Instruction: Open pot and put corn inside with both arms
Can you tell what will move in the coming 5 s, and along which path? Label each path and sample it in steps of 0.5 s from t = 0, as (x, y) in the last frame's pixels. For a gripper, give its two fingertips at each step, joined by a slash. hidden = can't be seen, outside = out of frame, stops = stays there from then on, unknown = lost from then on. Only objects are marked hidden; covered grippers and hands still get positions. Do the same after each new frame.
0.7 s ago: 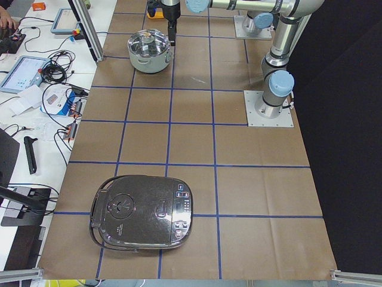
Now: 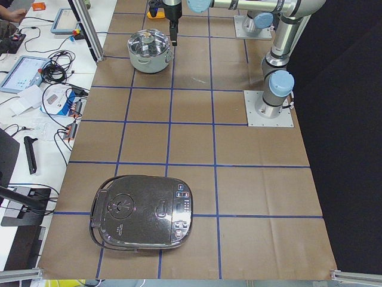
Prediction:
glass pot lid: (149, 43) (149, 43) (149, 43) (149, 43) (149, 43) (149, 43) (148, 42) (146, 41) (141, 59) (137, 76) (139, 91)
right gripper: (174, 46)/(174, 41) (165, 44)/(165, 39) (156, 42)/(156, 37) (148, 41)/(148, 35) (148, 41)/(148, 36) (148, 41)/(148, 37) (147, 40)/(147, 36) (145, 38)/(145, 35) (140, 56)/(140, 53) (134, 74)/(135, 70) (137, 89)/(138, 85)

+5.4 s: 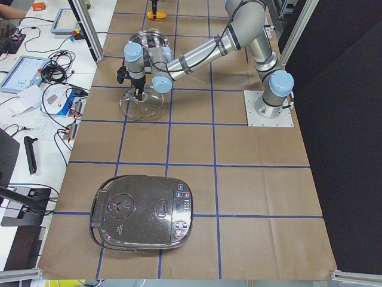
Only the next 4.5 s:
yellow corn cob: (156, 15) (156, 15) (154, 9) (150, 7) (146, 18) (147, 31) (148, 44) (148, 52) stops
right gripper: (140, 100)/(140, 96) (141, 96)/(141, 91) (150, 78)/(152, 73) (163, 57)/(166, 51) (170, 48)/(174, 42) (171, 49)/(175, 42) stops
left gripper: (155, 17)/(155, 13) (155, 18)/(155, 13) (153, 12)/(153, 8) (149, 10)/(149, 6) (144, 23)/(145, 18) (146, 26)/(147, 21) (148, 29)/(149, 24) (150, 31)/(150, 26) outside outside

